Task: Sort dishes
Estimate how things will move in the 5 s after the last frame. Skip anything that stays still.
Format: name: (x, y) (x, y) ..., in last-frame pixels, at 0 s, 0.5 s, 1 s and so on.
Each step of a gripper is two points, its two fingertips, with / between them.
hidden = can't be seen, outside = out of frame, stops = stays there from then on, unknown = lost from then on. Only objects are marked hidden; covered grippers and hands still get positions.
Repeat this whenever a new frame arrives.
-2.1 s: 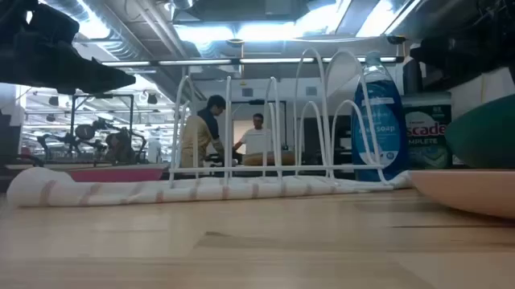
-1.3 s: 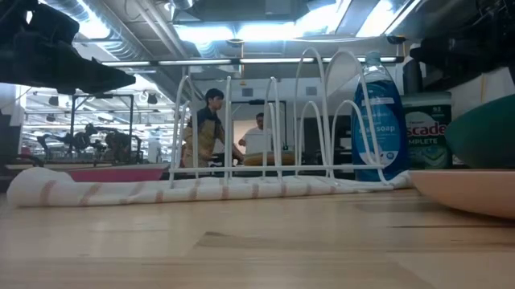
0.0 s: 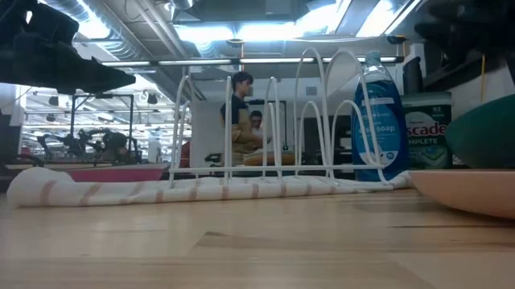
green plate: (509, 135) (509, 135) (509, 135) (509, 135) (509, 135) (509, 135) (507, 134) hidden (471, 145) (432, 31) (391, 5)
peach plate: (505, 193) (505, 193) (505, 193) (505, 193) (505, 193) (505, 193) (505, 191) (403, 122) (219, 234) (211, 234) (211, 234)
white wire dish rack: (278, 128) (278, 128) (278, 128) (278, 128) (278, 128) (278, 128) (278, 128) (278, 128) (277, 128) (272, 128) (266, 128)
robot's left gripper: (134, 82)/(125, 79) (134, 82)/(125, 79) (134, 84)/(125, 76) (134, 85)/(125, 75) (134, 85)/(125, 75) (134, 85)/(125, 75) (134, 85)/(125, 75) (134, 85)/(125, 75) (134, 85)/(126, 73) (132, 31)/(120, 4) (132, 31)/(120, 2)
robot's right gripper: (433, 4)/(418, 21) outside/(414, 15) (415, 17)/(407, 36) (462, 104)/(446, 111) (461, 142)/(442, 139) (458, 144)/(438, 147) (466, 162)/(443, 166) (458, 171)/(456, 172) (437, 152)/(437, 152) (369, 55)/(369, 55) outside

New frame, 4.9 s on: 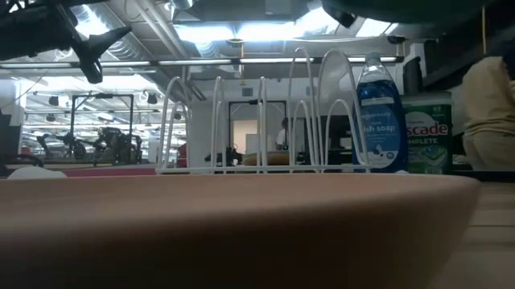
green plate: (406, 2) (328, 16) (250, 29) (212, 35) (202, 35) (191, 33) (183, 31) (178, 30) (173, 26) (175, 10) (182, 2)
robot's left gripper: (131, 29)/outside (129, 21)/outside (130, 4)/outside (130, 10)/outside (132, 15)/(133, 2) (132, 34)/(140, 25) (135, 47)/(144, 39) (138, 43)/(139, 42) (132, 33)/(132, 32) (131, 1)/(132, 1) outside
robot's right gripper: outside outside (263, 18)/(263, 18) (275, 26)/(275, 26) (260, 26)/(260, 26) (249, 25)/(249, 25) (239, 19)/(239, 19) (235, 17)/(237, 18) (228, 9)/(238, 15) outside outside

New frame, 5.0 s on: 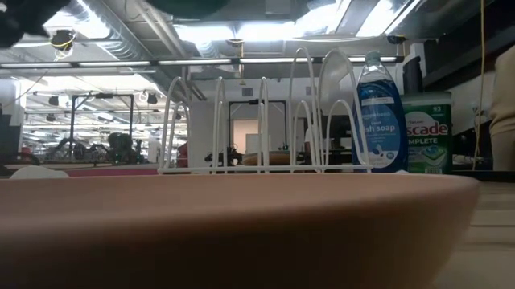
green plate: (182, 2) hidden hidden (310, 2) (308, 20) (306, 39) (315, 63) (325, 84) (326, 95) (329, 103) (335, 108)
white wire dish rack: (268, 128) (268, 128) (268, 128) (268, 128) (268, 128) (268, 128) (269, 128) (273, 128) (279, 127) stops
robot's left gripper: outside outside outside outside outside (282, 12)/(282, 12) (302, 32)/(301, 34) (314, 45)/(313, 47) (317, 45)/(315, 49) (317, 43)/(313, 44) (303, 31)/(298, 31)
robot's right gripper: outside outside outside outside outside outside (318, 8)/(320, 13) (314, 20)/(316, 24) stops

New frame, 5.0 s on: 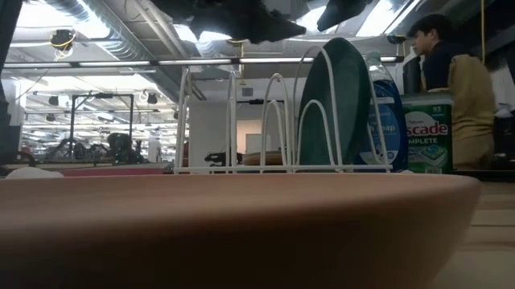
blue patterned plate with white underside: (111, 170) (111, 170) (111, 170) (111, 170) (111, 170) (111, 170) (111, 170) (111, 170) (113, 165) (110, 159) (107, 143)
robot's left gripper: (303, 31)/(298, 31) (221, 34)/(212, 24) (134, 99)/(130, 93) (79, 148)/(77, 152) (102, 158)/(103, 165) (112, 162)/(115, 170) (113, 164)/(117, 171) (111, 170)/(114, 175) (123, 164)/(124, 164) (134, 149)/(134, 149) (137, 109)/(137, 109)

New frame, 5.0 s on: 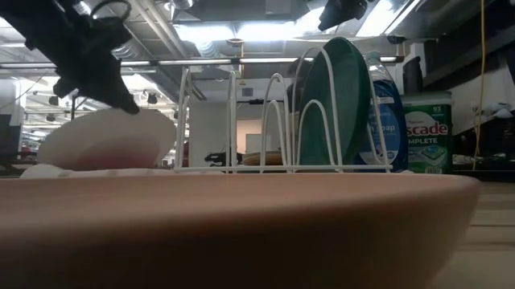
blue patterned plate with white underside: (107, 143) (105, 135) (103, 131) (101, 132) (98, 133) (100, 138) (112, 143) (93, 163) stops
white striped towel: (212, 185) (212, 185) (212, 185) (212, 185) (212, 185) (212, 185) (214, 185) (224, 185) stops
robot's left gripper: (137, 109)/(137, 109) (130, 86)/(130, 86) (129, 85)/(129, 85) (127, 87)/(127, 87) (123, 91)/(123, 91) (113, 115)/(113, 115) (108, 113)/(108, 113) (79, 111)/(79, 110) (21, 119)/(21, 119) outside outside/(4, 153)
robot's right gripper: (319, 17)/(319, 25) (317, 15)/(317, 24) outside (194, 10)/(198, 10) outside (207, 29)/(202, 29) (214, 37)/(209, 40) (214, 37)/(209, 40) (216, 40)/(211, 43) stops

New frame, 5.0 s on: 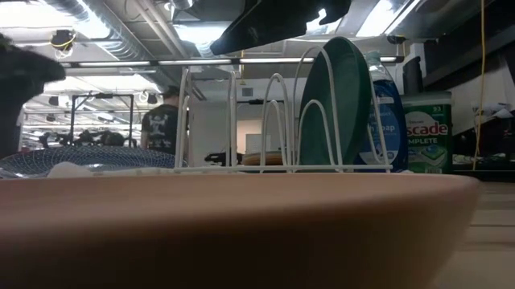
blue patterned plate with white underside: (93, 164) (101, 164) (115, 158) (130, 153) (140, 147) (130, 137) (110, 118) (98, 84) (116, 17) (194, 0) (262, 2)
white wire dish rack: (282, 127) (282, 127) (284, 127) (285, 127) (286, 127) (286, 127) (288, 127) (295, 127) stops
white striped towel: (224, 185) (222, 185) (227, 182) (231, 179) (235, 178) (234, 179) (232, 182) stops
robot's left gripper: outside/(4, 153) (14, 191)/(44, 180) (58, 184)/(79, 170) (77, 172)/(91, 160) (89, 158)/(90, 156) (86, 135)/(86, 135) (72, 107)/(72, 107) (65, 67)/(65, 67) (78, 3)/(78, 3) outside outside
robot's right gripper: (217, 41)/(212, 44) (217, 41)/(212, 43) (217, 41)/(212, 43) (217, 41)/(211, 43) (217, 40)/(211, 43) (216, 42)/(211, 44) (217, 35)/(216, 36) outside outside outside outside

